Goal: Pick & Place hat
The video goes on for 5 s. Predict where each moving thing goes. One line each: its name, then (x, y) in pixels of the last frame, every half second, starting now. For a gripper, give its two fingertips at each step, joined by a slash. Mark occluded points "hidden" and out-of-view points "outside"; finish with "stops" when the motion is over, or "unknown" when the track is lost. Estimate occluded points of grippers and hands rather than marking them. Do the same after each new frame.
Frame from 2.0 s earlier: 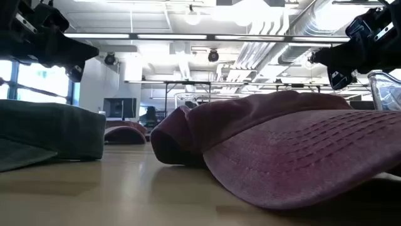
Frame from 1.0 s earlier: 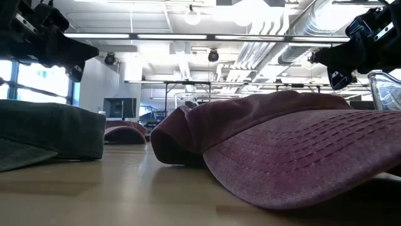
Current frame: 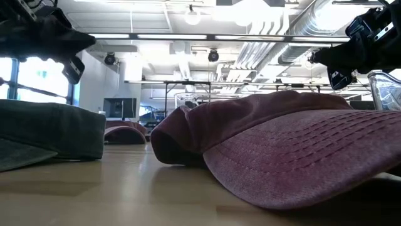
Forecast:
dark green baseball cap: (44, 132) (44, 132) (44, 132) (44, 132) (45, 133) (51, 105) (103, 70) (106, 103) (70, 135) (65, 137) (67, 137)
robot's left gripper: (94, 41)/(94, 41) (126, 38)/(126, 37) (79, 89)/(80, 86) (50, 134)/(47, 132) (9, 155)/outside (29, 112)/(28, 111) (113, 27)/(113, 27) (82, 100)/(82, 100) (26, 95)/outside (45, 111)/outside (58, 132)/(30, 136)

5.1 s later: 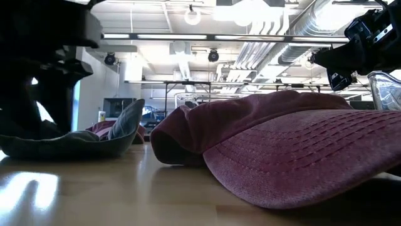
dark green baseball cap: (68, 137) (68, 137) (73, 105) (79, 72) hidden (207, 15) (205, 71) (209, 92) (209, 103) (208, 109) (207, 115)
robot's left gripper: (66, 128)/(42, 133) (62, 141)/(37, 148) (54, 168)/(49, 171) (72, 50)/(71, 49) outside outside (207, 42)/(206, 42) (209, 73)/(208, 73) (210, 75)/(209, 77) (188, 72)/(188, 69) (184, 102)/(184, 102)

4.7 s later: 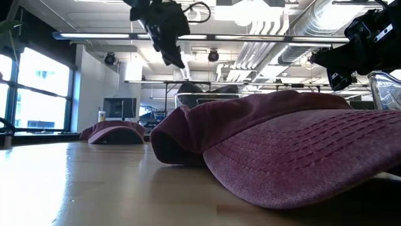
dark green baseball cap: (208, 110) (207, 117) (206, 118) (207, 118) (213, 118) stops
clear plastic bin: (207, 119) (200, 122) (199, 122) (202, 122) (217, 122) (221, 122) stops
robot's left gripper: (182, 69)/(180, 66) (188, 103)/(188, 103) (182, 79)/(182, 78) (143, 107)/(143, 107) (183, 103)/(183, 103) (143, 90)/(143, 90) (115, 67)/(115, 67) (121, 68)/(121, 68) (154, 17)/(154, 17) (109, 18)/(109, 18) (76, 37)/(76, 37)
robot's right gripper: (314, 59)/(314, 60) (314, 59)/(314, 60) (314, 59)/(314, 60) (314, 59)/(314, 60) (314, 59)/(314, 60) (314, 59)/(314, 60) (313, 20)/(312, 21) outside outside (253, 1)/(246, 36) (261, 122)/(242, 124)

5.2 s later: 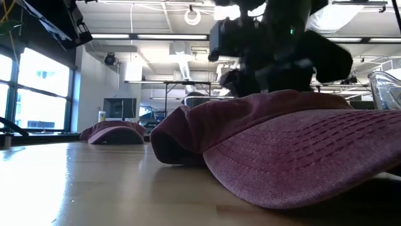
maroon baseball cap: (282, 146) (278, 132) (217, 36) (179, 56) (149, 111) (130, 132) (130, 132) (133, 131) (139, 130) (158, 133) (177, 135)
robot's left gripper: (74, 37)/(74, 37) (80, 36)/(80, 36) (78, 26)/(78, 26) (60, 3)/(60, 3) (46, 11)/(46, 11) (45, 16)/(45, 16) (55, 22)/(55, 22) (59, 24)/(59, 24) (60, 26)/(60, 26) (62, 28)/(62, 28) (62, 34)/(62, 34)
robot's right gripper: (255, 142)/(238, 138) (246, 100)/(244, 102) outside outside (152, 37)/(155, 45) outside/(145, 55) (148, 101)/(159, 115) (171, 141)/(176, 150) (180, 93)/(180, 94) (224, 133)/(224, 133) (211, 98)/(229, 105)

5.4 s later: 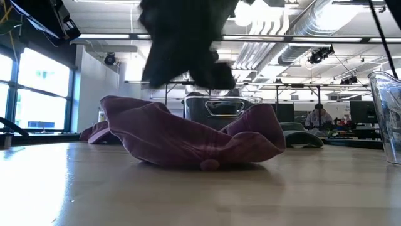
maroon baseball cap: (192, 137) (188, 138) (183, 138) (178, 138) (172, 138) (165, 137) (159, 134) (153, 132) (154, 133) (157, 136) (157, 136)
robot's left gripper: (62, 35)/(62, 35) (57, 32)/(57, 32) (63, 26)/(63, 26) (73, 18)/(73, 18) (72, 23)/(72, 23) (89, 59)/(88, 51) (132, 78)/(139, 61) (95, 150)/(103, 144) (155, 97)/(160, 90) (153, 142)/(158, 137) (154, 142)/(158, 138)
robot's right gripper: (146, 82)/(149, 86) (144, 92)/(144, 92) (166, 142)/(166, 142) (203, 110)/(203, 110) (167, 130)/(167, 130) (234, 64)/(241, 69) (235, 139)/(256, 146) (234, 125)/(235, 126) (221, 89)/(224, 92) (220, 97)/(230, 104) (209, 109)/(211, 111)

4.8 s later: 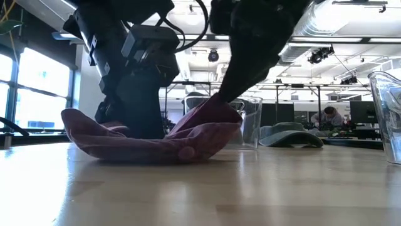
maroon baseball cap: (157, 136) (158, 135) (166, 132) (175, 132) (181, 131) (185, 129) (187, 132) (187, 132) (187, 132) (178, 133) (177, 102)
robot's left gripper: (153, 142)/(158, 138) (159, 145)/(163, 142) (155, 140)/(158, 135) (179, 131)/(184, 128) (193, 156)/(197, 153) (161, 135)/(164, 131) (98, 83)/(93, 77) (73, 54)/(72, 44) (52, 56)/(48, 49) (20, 55)/(10, 47) (21, 43)/(12, 35)
robot's right gripper: (218, 100)/(221, 104) (207, 106)/(208, 106) (217, 95)/(218, 96) (218, 96)/(219, 97) (215, 87)/(216, 87) (217, 86)/(218, 87) (210, 47)/(221, 64) (271, 2)/(235, 19) (242, 138)/(219, 126) (219, 149)/(209, 139) (199, 76)/(197, 77)

